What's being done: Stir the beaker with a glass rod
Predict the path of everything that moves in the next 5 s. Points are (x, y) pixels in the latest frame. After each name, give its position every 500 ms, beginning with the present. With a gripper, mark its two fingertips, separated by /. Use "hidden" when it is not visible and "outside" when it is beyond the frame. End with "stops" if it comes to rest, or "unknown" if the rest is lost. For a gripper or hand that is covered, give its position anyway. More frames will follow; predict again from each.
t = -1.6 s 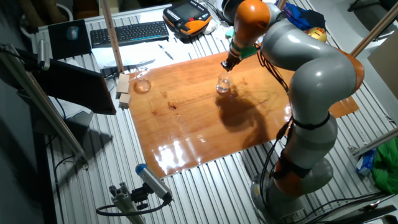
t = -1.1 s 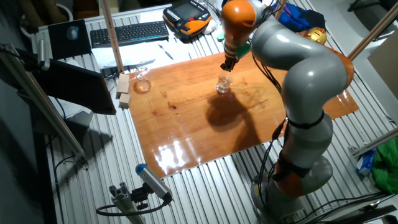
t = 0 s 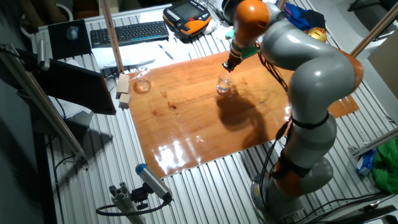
gripper: (229, 71)/(230, 70) (229, 71)/(231, 70) (228, 72)/(230, 71) (229, 71)/(231, 70) (230, 72)/(231, 70) (226, 71)/(228, 70) (224, 71)/(226, 70) (224, 72)/(226, 71) (224, 73)/(226, 71) (222, 74)/(224, 73) (220, 75)/(222, 74)

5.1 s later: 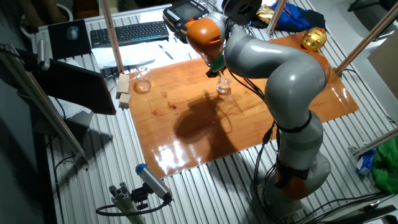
gripper: (219, 76)/(221, 74) (218, 76)/(220, 75) (218, 77)/(220, 75) (218, 77)/(220, 76) (218, 77)/(220, 76) (218, 77)/(220, 76) (217, 78)/(221, 75) (217, 77)/(222, 74) (218, 73)/(220, 72) (224, 70)/(224, 70) (228, 72)/(228, 72)

